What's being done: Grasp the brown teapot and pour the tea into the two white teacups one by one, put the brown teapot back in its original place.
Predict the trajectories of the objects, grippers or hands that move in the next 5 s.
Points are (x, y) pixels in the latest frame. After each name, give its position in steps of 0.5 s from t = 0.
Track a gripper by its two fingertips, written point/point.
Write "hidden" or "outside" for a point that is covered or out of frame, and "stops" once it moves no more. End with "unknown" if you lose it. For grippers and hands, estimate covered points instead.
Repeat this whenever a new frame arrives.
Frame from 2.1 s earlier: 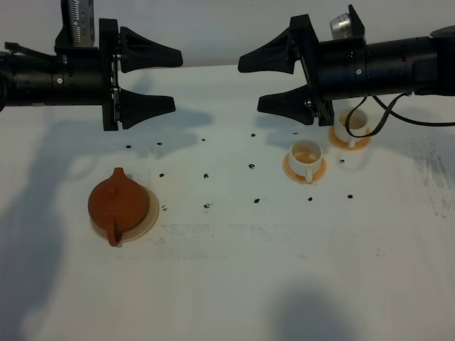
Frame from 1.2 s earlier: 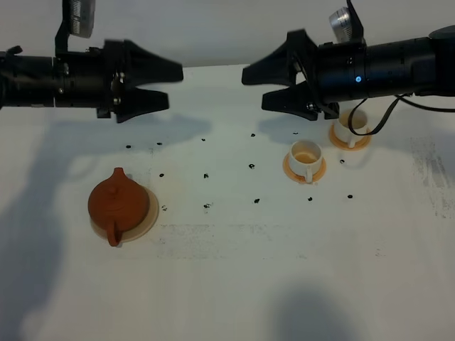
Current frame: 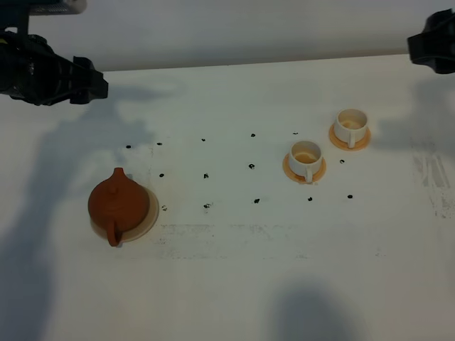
left gripper: (100, 87)/(77, 84) (101, 115)/(72, 108) (118, 139)/(88, 126) (112, 136)/(82, 123) (105, 146)/(75, 132) (98, 146)/(68, 131) (81, 149)/(51, 134) (70, 179)/(40, 166) (76, 217)/(46, 205) (83, 225)/(53, 216) (98, 228)/(68, 221)

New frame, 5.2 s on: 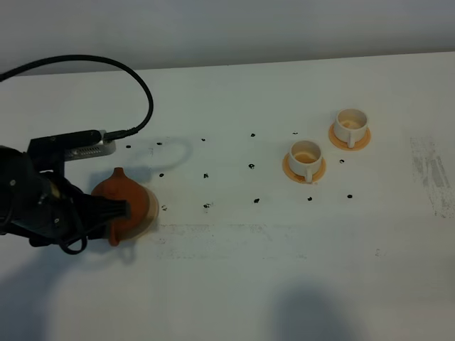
left gripper: (104, 229)/(74, 223) (113, 229)/(84, 224) (123, 229)/(94, 226) (124, 229)/(97, 227) (122, 228)/(99, 227) (120, 228)/(102, 228) (118, 227)/(106, 228) (117, 226)/(109, 227) (119, 228)/(111, 228) (117, 229)/(110, 228) (114, 227)/(107, 225)

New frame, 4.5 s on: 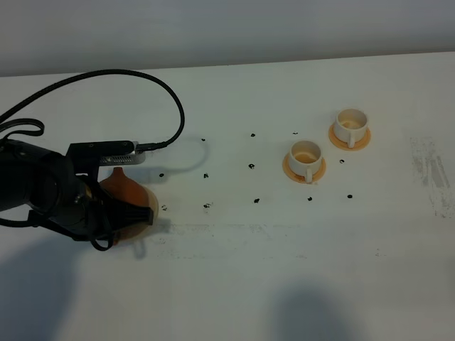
brown teapot: (119, 204) (120, 203) (124, 193) (128, 182) (136, 160) (157, 131) (205, 124) (241, 130) (255, 139) (261, 128) (265, 132)
left gripper: (117, 229)/(110, 228) (114, 226)/(107, 225) (114, 216)/(107, 214) (114, 206)/(107, 203) (117, 182)/(111, 178) (133, 150)/(128, 145) (177, 139)/(173, 134) (211, 139)/(208, 132) (224, 143)/(222, 137) (230, 131)/(228, 124) (232, 131)/(231, 124)

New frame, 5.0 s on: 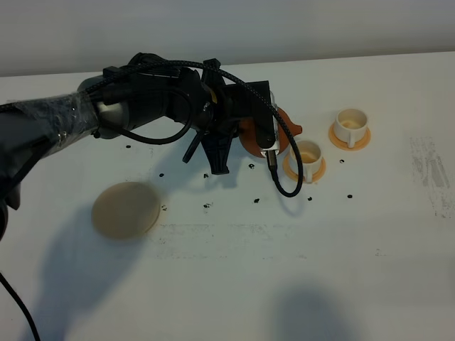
brown teapot: (265, 132) (263, 133) (263, 133) (263, 133) (267, 129) (266, 126) (267, 121) (269, 115) stops
left gripper: (232, 131)/(231, 124) (230, 130)/(230, 124) (230, 129)/(230, 122) (231, 127)/(232, 121) (236, 122)/(237, 116) (236, 118)/(238, 111) (238, 111)/(240, 105) (240, 104)/(242, 99) (240, 103)/(243, 98) stops

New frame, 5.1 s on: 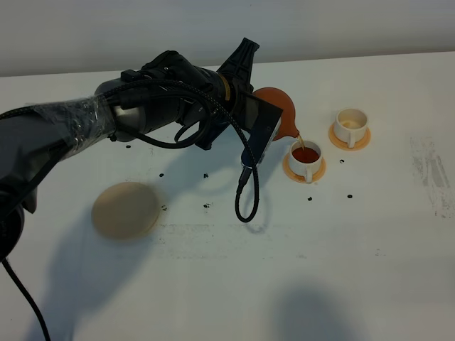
brown teapot: (269, 114) (270, 114) (270, 114) (271, 115) (273, 120) (274, 122) (274, 116) (266, 122) (255, 146) (258, 161) (259, 163)
left gripper: (242, 101)/(246, 95) (243, 101)/(246, 95) (243, 100)/(247, 94) (243, 102)/(246, 96) (243, 111)/(245, 105) (241, 118)/(242, 112) (242, 119)/(241, 113) (238, 135)/(235, 129) (230, 161)/(226, 156) (234, 176)/(230, 171) (235, 178)/(231, 172)

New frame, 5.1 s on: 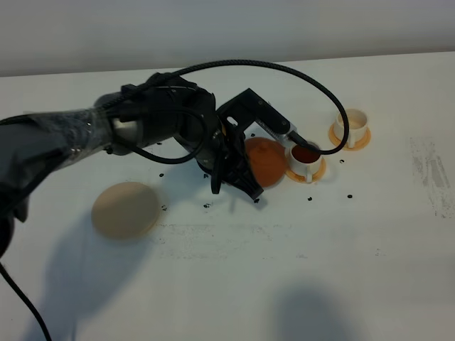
brown teapot: (259, 163) (256, 115) (280, 92) (297, 94) (309, 94) (313, 94) (315, 97) (315, 95) (317, 90) (320, 86) (321, 85)
left gripper: (235, 178)/(231, 172) (231, 128)/(226, 123) (252, 103)/(248, 97) (268, 100)/(265, 94) (278, 96)/(276, 90) (281, 93)/(280, 86) (283, 92)/(284, 85) (284, 87)/(286, 81) (288, 80)/(290, 74) (292, 74)/(295, 69) (294, 72)/(296, 67)

